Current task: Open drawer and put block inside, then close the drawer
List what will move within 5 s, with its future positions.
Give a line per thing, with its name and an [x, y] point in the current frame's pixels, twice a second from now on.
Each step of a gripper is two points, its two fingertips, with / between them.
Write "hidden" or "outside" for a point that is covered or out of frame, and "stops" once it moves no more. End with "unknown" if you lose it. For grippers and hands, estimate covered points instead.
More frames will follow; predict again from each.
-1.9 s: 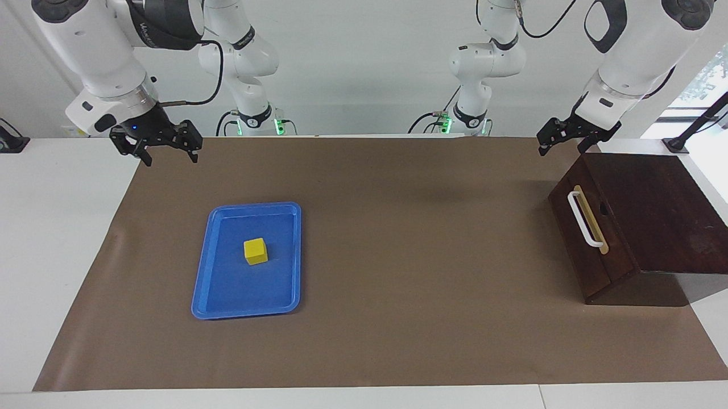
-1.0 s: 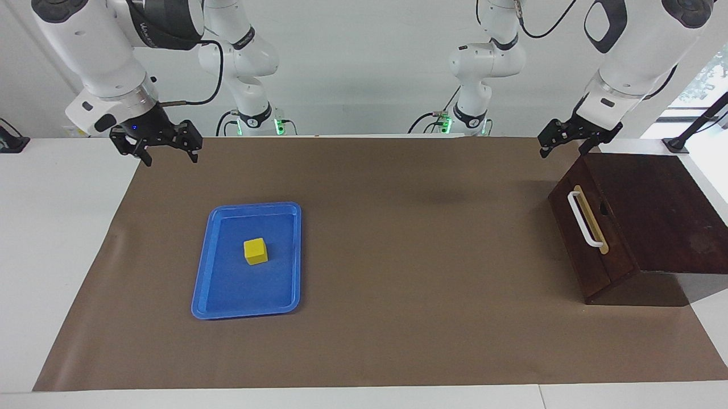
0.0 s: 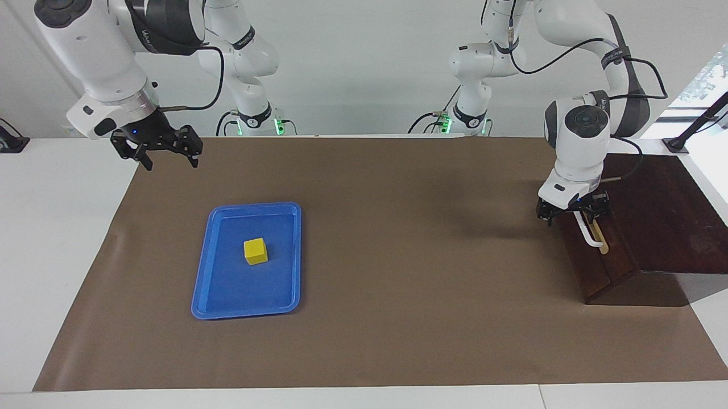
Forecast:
yellow block: [256, 251] [256, 251] [256, 251] [256, 251] [256, 251] [256, 251] [257, 250] [261, 251] [285, 245] [342, 230] [380, 220]
wooden drawer with white handle: [632, 224] [628, 224] [600, 225] [584, 225] stops
robot's left gripper: [554, 223]/[591, 220] [544, 228]/[581, 226] [507, 235]/[542, 232] [496, 235]/[531, 231] [509, 213]/[545, 204] [489, 164]/[518, 147] [468, 179]/[477, 152] [466, 211]/[457, 182] [466, 213]/[455, 184] [455, 217]/[444, 188] [407, 223]/[398, 195]
robot's right gripper: [157, 168]/[198, 168] [202, 187]/[226, 201] [226, 209]/[236, 232] [239, 228]/[243, 253] [244, 235]/[246, 262] [246, 236]/[249, 262] [249, 242]/[251, 259] [255, 243]/[258, 258] [270, 239]/[273, 255] [332, 223]/[336, 240] [374, 211]/[378, 228]

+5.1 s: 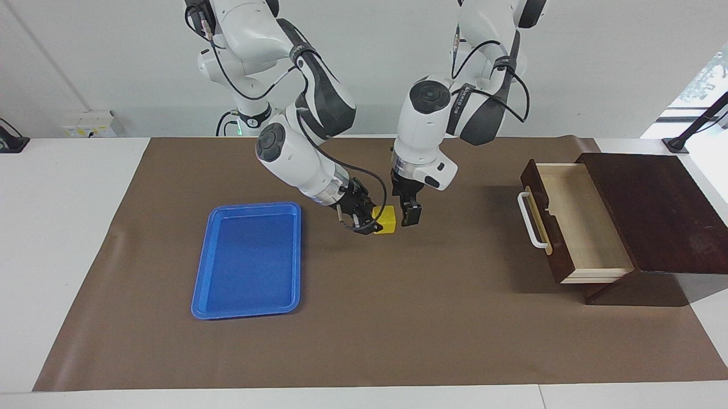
yellow block: [384, 219] [388, 217] [387, 219] [387, 219] [468, 197] [544, 186] [580, 189] [564, 203] [563, 203] [564, 203] hidden
wooden drawer with white handle: [584, 225] [584, 225] [584, 225] [584, 225] [584, 225] [584, 225] [584, 225] [584, 225] [584, 225] [594, 225] [624, 224]
robot's left gripper: [404, 225]/[395, 197] [395, 233]/[387, 207] [395, 231]/[390, 214] [397, 231]/[392, 215] [473, 212]/[468, 193] [588, 193]/[582, 174] [580, 204]/[576, 188] [569, 215]/[563, 197] [569, 205]/[557, 177] [542, 225]/[533, 197] [586, 220]/[578, 192]
robot's right gripper: [376, 210]/[380, 227] [381, 209]/[384, 226] [379, 209]/[383, 226] [379, 209]/[382, 228] [364, 207]/[366, 238] [316, 207]/[320, 237] [255, 200]/[274, 220] [180, 183]/[215, 187] [148, 158]/[192, 154] [151, 168]/[193, 164] [151, 169]/[192, 166]

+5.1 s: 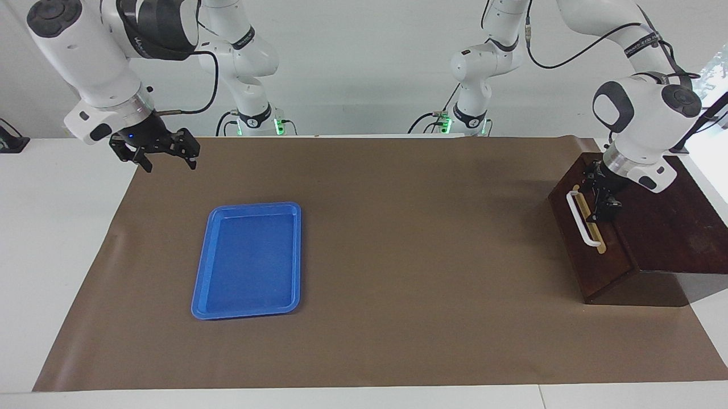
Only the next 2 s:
robot's left gripper: [591, 218]/[583, 191] [588, 205]/[589, 178] [549, 163]/[573, 146] [537, 165]/[571, 158] [531, 161]/[567, 157]

